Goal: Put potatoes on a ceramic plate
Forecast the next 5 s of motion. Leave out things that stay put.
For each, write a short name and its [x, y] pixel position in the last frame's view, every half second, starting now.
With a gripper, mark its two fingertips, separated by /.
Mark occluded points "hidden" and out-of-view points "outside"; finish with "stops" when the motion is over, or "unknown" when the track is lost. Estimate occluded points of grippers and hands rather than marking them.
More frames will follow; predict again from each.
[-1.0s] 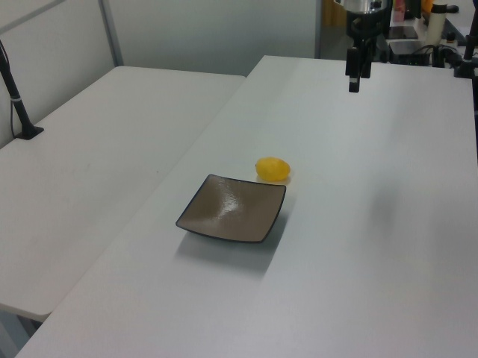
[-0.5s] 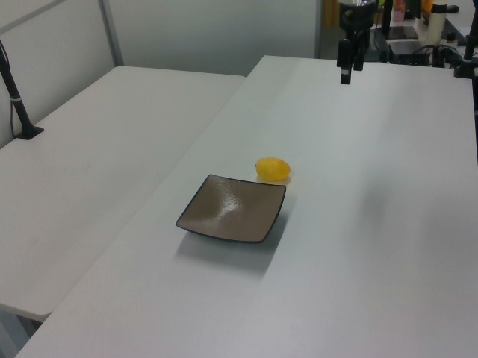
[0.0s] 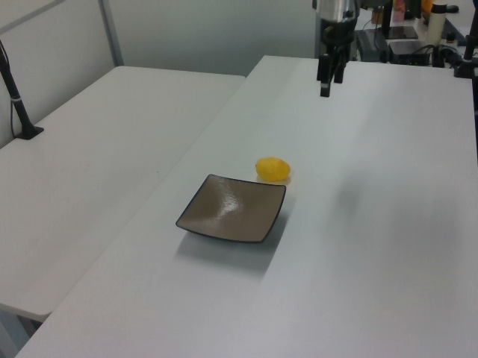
yellow potato: [273, 169] [273, 169] [273, 169] [273, 169] [273, 169] [273, 167] [264, 146] [253, 156] [231, 186] [221, 209] [240, 202]
gripper: [340, 83]/[327, 96] [308, 115]/[294, 131] [292, 137]/[277, 155] [283, 147]/[267, 165] [283, 154]/[267, 172] [281, 162]/[270, 175] [273, 142]/[259, 154] [260, 156]/[246, 168] [256, 161]/[240, 178] [256, 162]/[239, 181] [282, 153]/[268, 174]

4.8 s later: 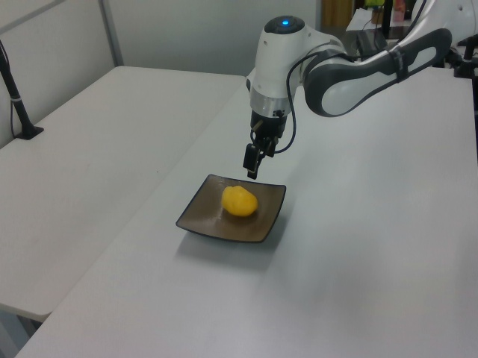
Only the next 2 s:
gripper: [270, 156]/[253, 176] [314, 133]/[304, 155] [353, 91]/[340, 108] [372, 68]/[359, 82] [374, 59]/[362, 72]

